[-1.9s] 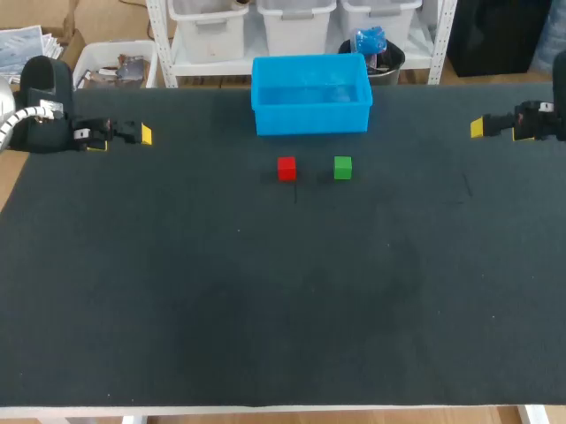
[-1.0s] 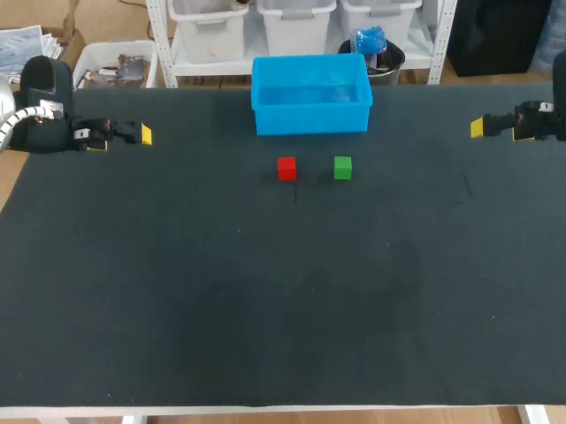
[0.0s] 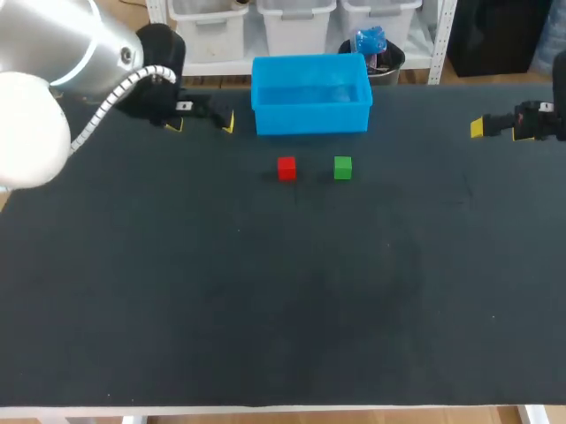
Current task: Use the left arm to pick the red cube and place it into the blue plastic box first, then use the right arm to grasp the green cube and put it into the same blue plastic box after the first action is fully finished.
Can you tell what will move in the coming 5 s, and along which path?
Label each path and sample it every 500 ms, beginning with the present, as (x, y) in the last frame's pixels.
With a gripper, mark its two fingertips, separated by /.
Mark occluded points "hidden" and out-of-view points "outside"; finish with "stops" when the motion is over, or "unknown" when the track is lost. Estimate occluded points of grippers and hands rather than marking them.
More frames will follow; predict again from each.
robot's left gripper: (178, 126)/(226, 128) (178, 134)/(228, 134) (229, 123)/(280, 122) (242, 122)/(294, 120) (239, 126)/(291, 125) (241, 146)/(290, 143) (239, 163)/(287, 159) (240, 169)/(288, 165) (238, 175)/(286, 172) (234, 187)/(283, 187) (230, 190)/(279, 190)

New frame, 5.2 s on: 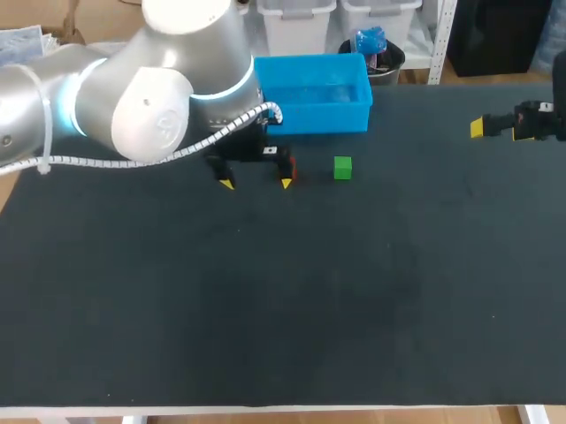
red cube: (287, 169) (287, 169) (287, 169) (287, 169) (287, 169) (287, 169) (284, 167) (284, 151) (281, 124) (274, 99) (272, 84)
robot's left gripper: (231, 185)/(280, 185) (249, 168)/(297, 165) (255, 162)/(302, 160) (257, 171)/(304, 168) (257, 176)/(303, 172) (258, 177)/(302, 174) (273, 176)/(290, 176) (275, 165)/(291, 164) (269, 132)/(286, 131) (265, 106)/(282, 107) (266, 90)/(282, 93)

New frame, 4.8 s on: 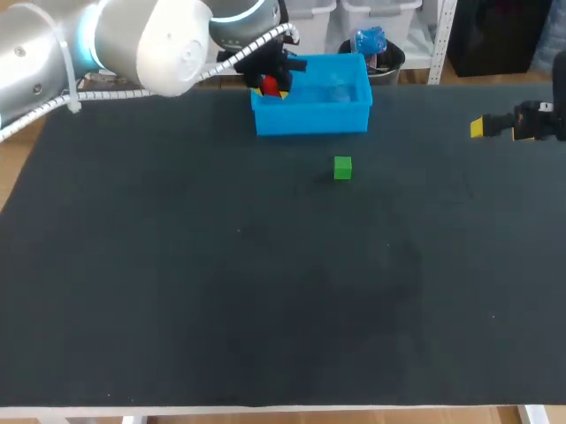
red cube: (270, 86) (275, 80) (280, 75) (284, 75) (285, 80) (283, 94) (280, 106) stops
robot's left gripper: (262, 92)/(279, 94) (267, 89)/(283, 92) (274, 80)/(289, 82) (279, 73)/(294, 76) (280, 84)/(294, 86) (278, 91)/(297, 93) (273, 74)/(315, 81) (266, 60)/(310, 70) (242, 60)/(287, 69) (218, 98)/(264, 108) (191, 146)/(240, 157)

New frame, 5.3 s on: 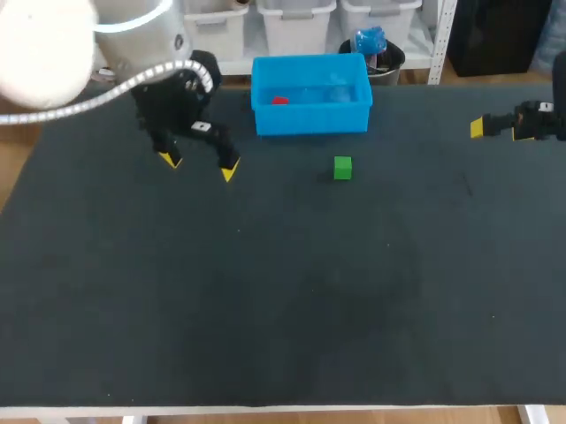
robot's left gripper: (176, 162)/(224, 175) (168, 164)/(216, 177) (163, 161)/(209, 172) (165, 158)/(208, 169) stops
robot's right gripper: (473, 131)/(513, 134) (473, 131)/(513, 134) (473, 131)/(513, 134) (473, 131)/(513, 134) (470, 135)/(510, 136) (424, 145)/(471, 143) (391, 167)/(442, 160) (369, 188)/(420, 180) (362, 201)/(412, 195) (362, 199)/(411, 193) (354, 199)/(403, 194)

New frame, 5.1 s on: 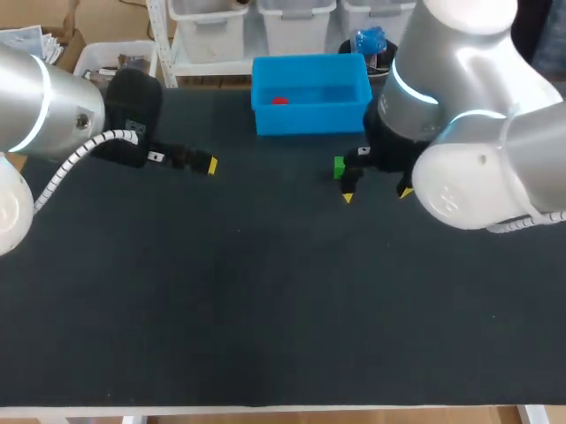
green cube: (342, 168) (342, 168) (342, 168) (342, 168) (342, 168) (342, 168) (343, 168) (348, 162) (350, 137) (348, 105) (351, 99)
robot's right gripper: (351, 198)/(399, 194) (343, 188)/(390, 184) (336, 187)/(383, 182) (332, 181)/(378, 176) (327, 177)/(372, 171) (324, 172)/(369, 166) (331, 172)/(365, 168) (340, 169)/(356, 168) (340, 133)/(357, 132) (336, 108)/(354, 107) (339, 99)/(356, 98)

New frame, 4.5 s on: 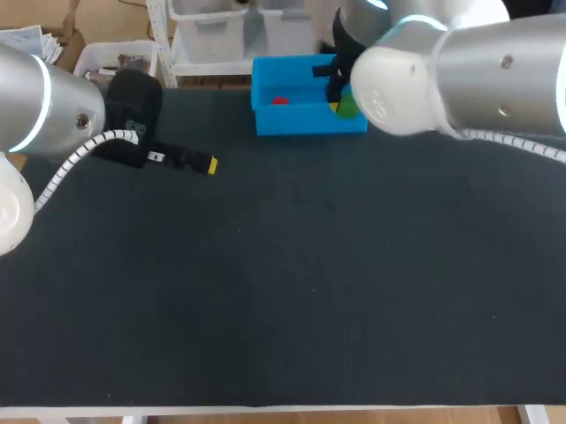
green cube: (348, 105) (351, 99) (350, 94) (342, 92) (333, 91) (325, 89) (326, 99) (328, 110) stops
robot's right gripper: (336, 108)/(354, 107) (339, 99)/(356, 98) (338, 93)/(354, 92) (323, 78)/(339, 77) (312, 79)/(326, 78) (313, 89)/(327, 88) (303, 81)/(333, 80) (300, 65)/(342, 65) (315, 70)/(357, 69) (332, 87)/(376, 84) (358, 129)/(402, 124)

